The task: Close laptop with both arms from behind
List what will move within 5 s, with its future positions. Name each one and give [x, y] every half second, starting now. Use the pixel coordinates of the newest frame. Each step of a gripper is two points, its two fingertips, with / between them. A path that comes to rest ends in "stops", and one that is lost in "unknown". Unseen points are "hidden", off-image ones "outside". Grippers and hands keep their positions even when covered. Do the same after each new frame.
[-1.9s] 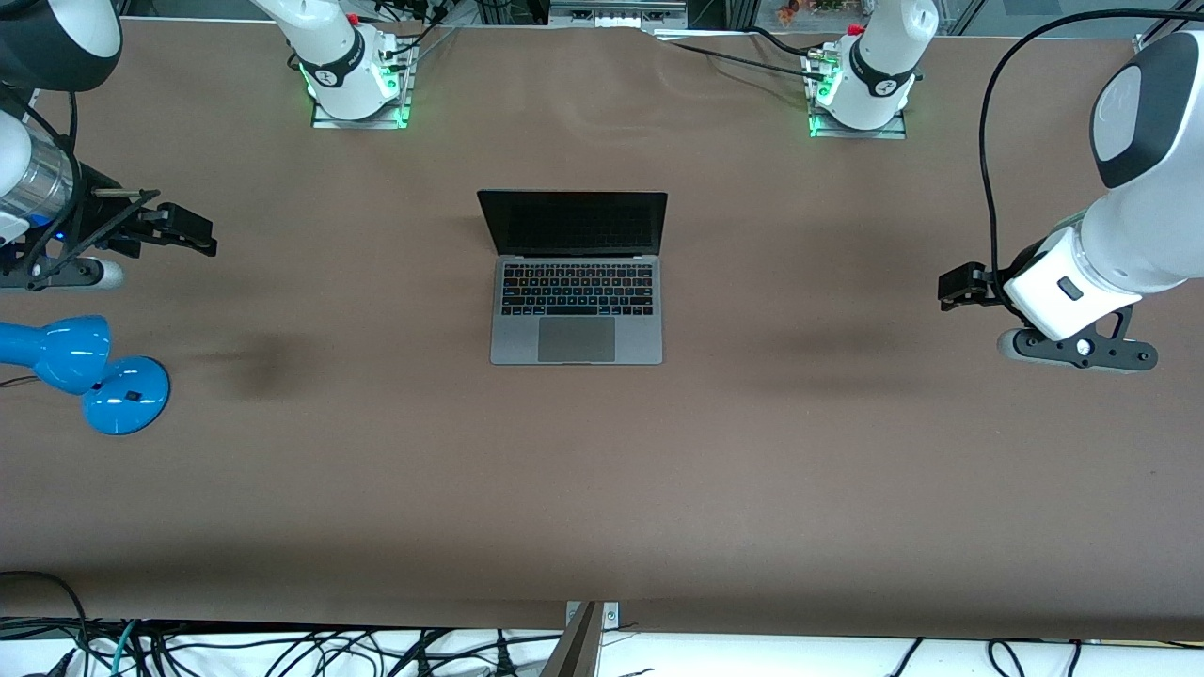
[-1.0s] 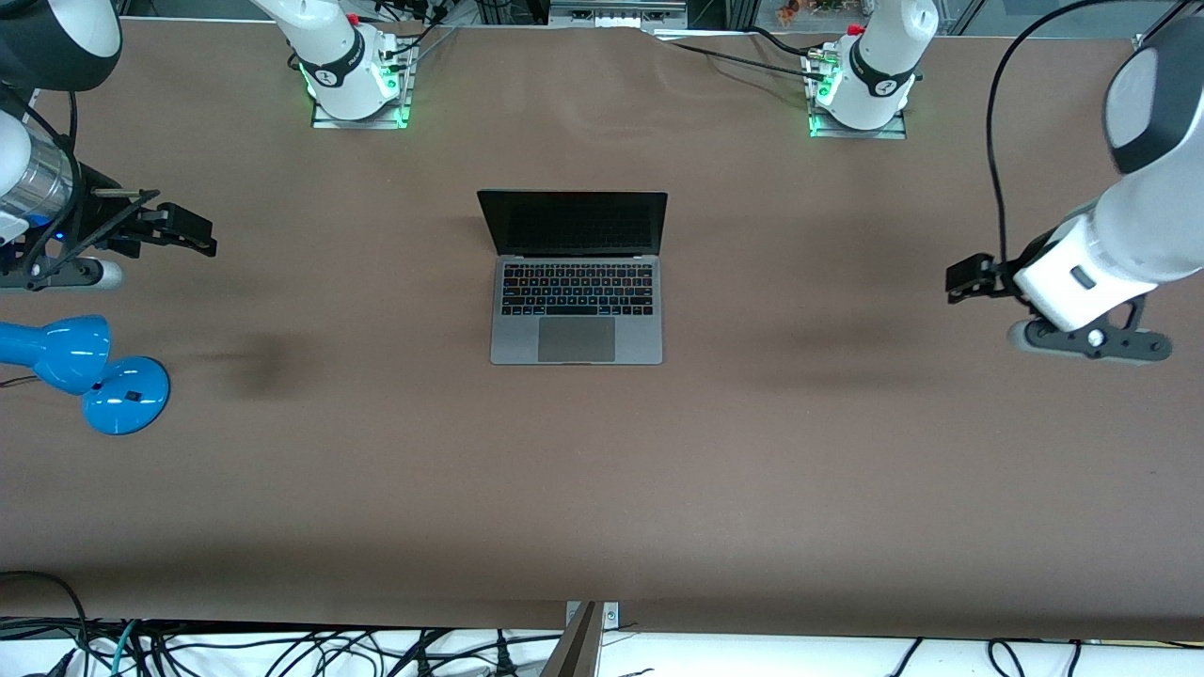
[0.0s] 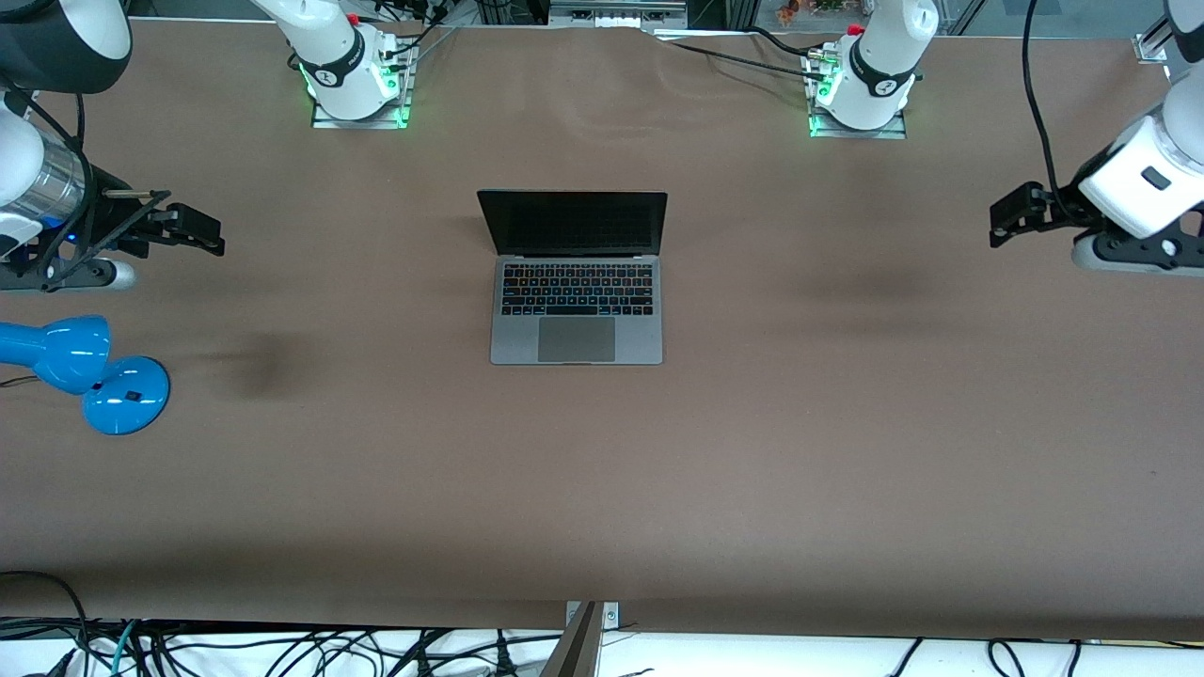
robot's left gripper: [995, 240]/[1073, 245] [986, 228]/[1062, 233] [985, 228]/[1061, 233] [984, 228]/[1060, 233] [973, 229]/[1049, 235] [969, 230]/[1044, 237] [860, 207]/[929, 215] [741, 171]/[798, 172] [687, 148]/[693, 148] [662, 163]/[662, 163] [652, 171]/[652, 171]
robot's right gripper: [150, 252]/[220, 250] [179, 254]/[249, 248] [294, 232]/[362, 229] [385, 198]/[450, 201] [448, 166]/[508, 167] [467, 151]/[520, 152] [485, 144]/[522, 144] [502, 132]/[511, 132] [504, 134]/[506, 134] [505, 138]/[505, 138] [501, 158]/[501, 158]

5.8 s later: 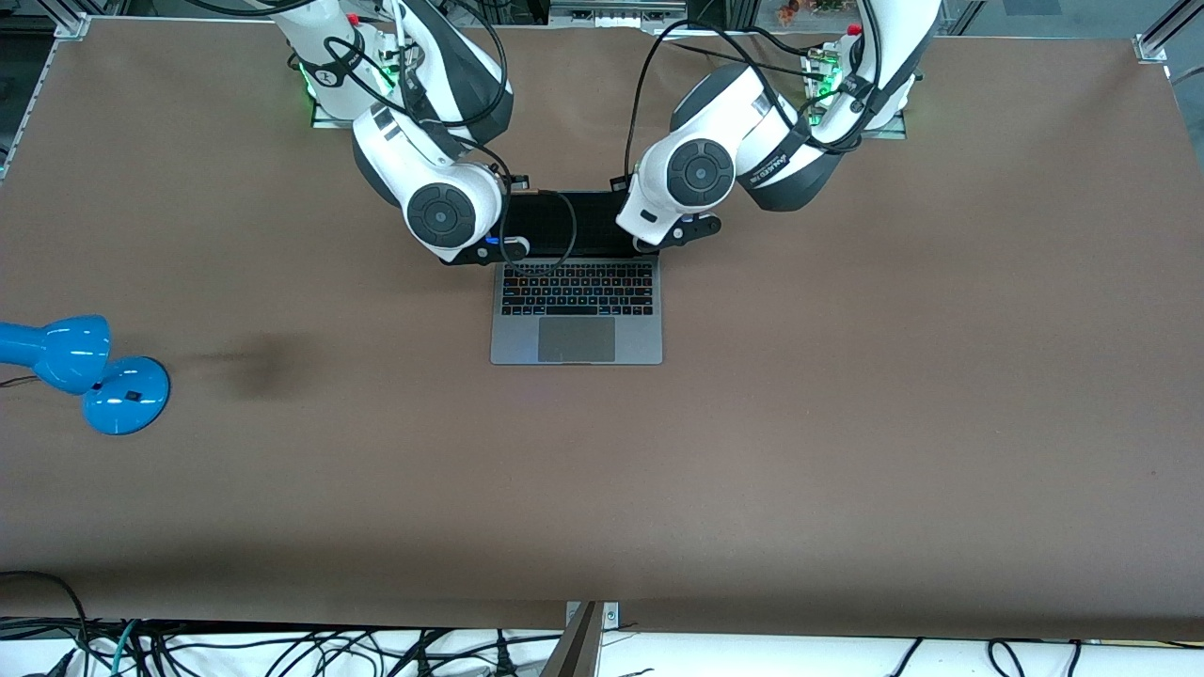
grey laptop: [576, 276] [576, 280] [576, 288] [576, 296] [576, 306] stops
robot's left gripper: [641, 179]/[641, 179] [640, 189]/[641, 189] [642, 202]/[643, 202] [640, 223]/[641, 223] [646, 240]/[647, 240] [648, 251]/[649, 251] [653, 264]/[653, 263] [650, 283]/[651, 283] [642, 297]/[643, 297] [644, 305]/[645, 305] [645, 311]/[646, 311]
robot's right gripper: [493, 182]/[494, 182] [494, 189]/[494, 189] [499, 205]/[500, 205] [491, 226]/[491, 226] [490, 246]/[490, 246] [486, 267]/[487, 267] [494, 290]/[494, 289] [498, 309]/[499, 309] [497, 324]/[497, 324] [497, 333]/[497, 333] [496, 344]/[496, 344]

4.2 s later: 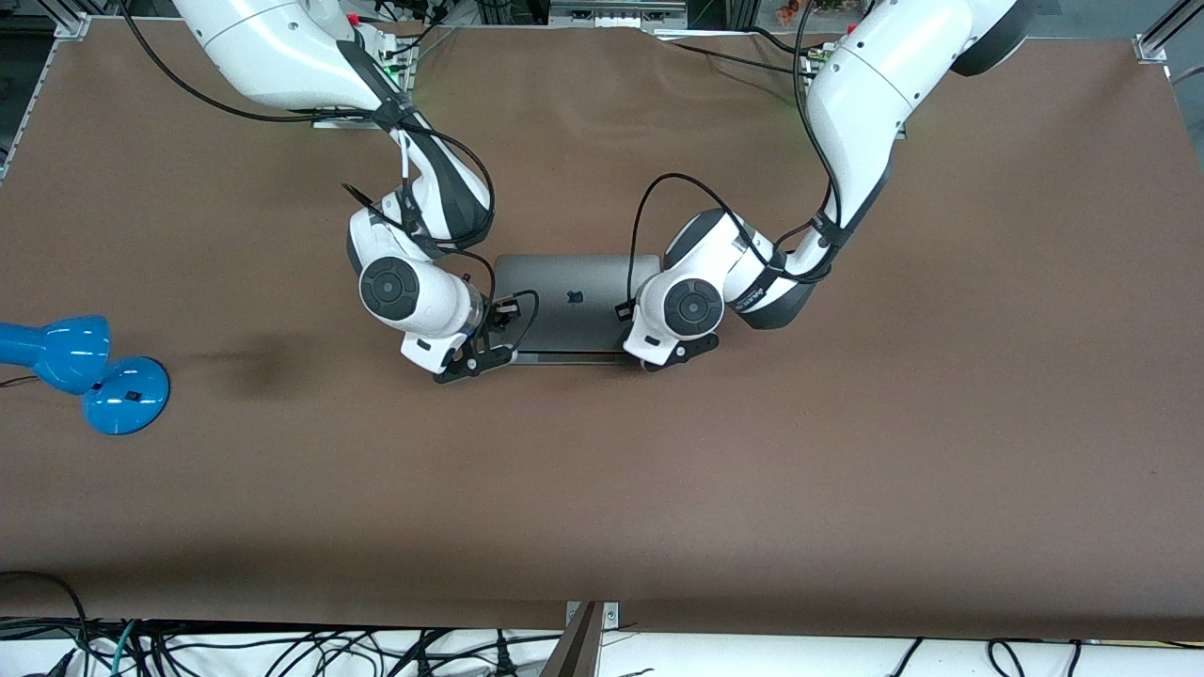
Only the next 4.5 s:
robot's left gripper: [643, 300]/[644, 300] [645, 306]/[645, 306] [645, 312]/[645, 312] [645, 312]/[645, 312] [636, 323]/[658, 314] [646, 311]/[697, 294] [738, 292]/[800, 280] [825, 259]/[894, 253] [920, 213]/[994, 214] [954, 198]/[1027, 206]
robot's right gripper: [499, 327]/[499, 327] [496, 336]/[497, 336] [497, 345]/[497, 345] [500, 348]/[500, 348] [495, 363]/[507, 358] [444, 364]/[493, 354] [359, 333]/[420, 328] [254, 295]/[320, 298] [189, 271]/[257, 279] [150, 263]/[218, 272]

